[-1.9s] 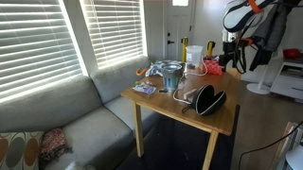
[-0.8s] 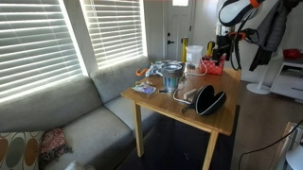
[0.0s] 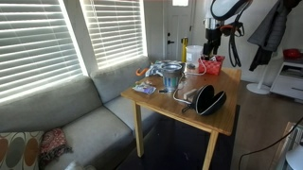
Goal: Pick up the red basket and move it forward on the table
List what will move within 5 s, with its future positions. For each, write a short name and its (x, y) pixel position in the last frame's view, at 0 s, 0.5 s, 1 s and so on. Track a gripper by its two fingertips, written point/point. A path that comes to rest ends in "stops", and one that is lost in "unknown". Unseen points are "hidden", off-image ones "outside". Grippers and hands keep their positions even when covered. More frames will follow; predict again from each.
red woven basket: (211, 66) (211, 66) (211, 66) (211, 66) (208, 62) (201, 60) (192, 58) (183, 56) (175, 55) (165, 57) (153, 62)
white cable: (186, 79) (186, 79) (186, 79) (186, 79) (186, 78) (186, 75) (184, 73) (182, 73) (180, 72) (177, 73) (173, 74)
gripper: (215, 54)/(208, 60) (212, 57)/(208, 62) (209, 63)/(207, 65) (207, 66)/(207, 66) (205, 62)/(205, 63) (198, 57)/(198, 58) (189, 56)/(189, 57) (187, 55)/(188, 55) (181, 55)/(181, 56) (165, 55)/(166, 55) (160, 62)/(160, 62)

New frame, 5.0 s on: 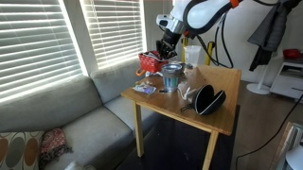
red woven basket: (153, 62) (152, 65) (152, 67) (154, 66) (156, 66) (157, 69) (155, 73) (152, 75) (151, 76) (153, 77) (157, 78)
silver metal can: (171, 77) (171, 77) (171, 77) (172, 77) (173, 77) (173, 77) (173, 77) (172, 78) (172, 78) (174, 80) (178, 82)
white cable: (173, 74) (173, 78) (172, 79) (173, 79) (173, 79) (173, 80) (173, 82) (172, 83) (172, 84) (173, 85) (175, 87)
gripper: (160, 62)/(160, 62) (160, 65)/(161, 65) (161, 66)/(162, 67) (163, 66)/(164, 66) (166, 64)/(167, 65) (167, 68)/(167, 68) (165, 71)/(166, 72) (162, 74)/(163, 75) (162, 76)/(163, 76) (165, 77)/(165, 77) (169, 78)/(170, 78)

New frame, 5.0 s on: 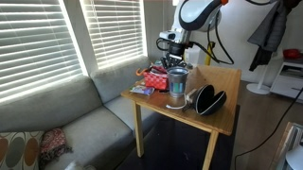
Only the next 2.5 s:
gripper: (169, 78)/(170, 78) (173, 77)/(174, 77) (168, 70)/(177, 73) (167, 51)/(181, 58) (179, 34)/(190, 43) (205, 34)/(211, 42)

